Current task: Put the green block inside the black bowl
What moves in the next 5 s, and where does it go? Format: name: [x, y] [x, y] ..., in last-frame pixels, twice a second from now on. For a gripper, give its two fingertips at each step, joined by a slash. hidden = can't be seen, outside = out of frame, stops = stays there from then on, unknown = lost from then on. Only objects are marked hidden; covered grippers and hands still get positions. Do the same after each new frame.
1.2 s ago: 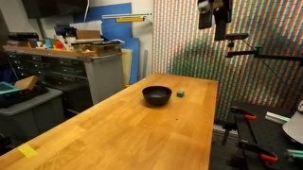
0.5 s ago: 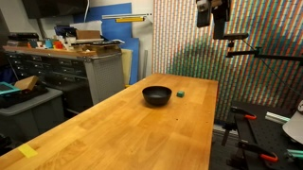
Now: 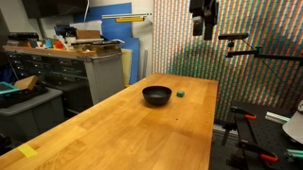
gripper: [207, 40]/[198, 36] [202, 41]/[197, 39] [197, 49]/[192, 49] [194, 60]/[189, 62] [193, 70]/[188, 74] [194, 80]/[189, 85] [190, 84]/[185, 89] [186, 86]/[181, 91] [184, 88]/[180, 92] [185, 89]/[182, 94] [184, 90]/[181, 95]

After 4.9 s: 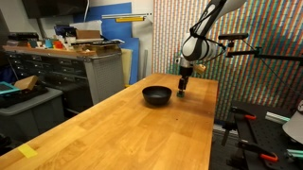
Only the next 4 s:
green block: [180, 94] [180, 94] [179, 93] [179, 84] [174, 76] [169, 81] [163, 89] [159, 92] [155, 96]
gripper: [184, 90]/[181, 94] [183, 94]/[182, 97] [182, 92]/[181, 95] [182, 84]/[181, 86] [177, 76]/[177, 78] [172, 80]/[171, 83] [167, 88]/[166, 91] [159, 92]/[158, 95] [158, 90]/[155, 95]

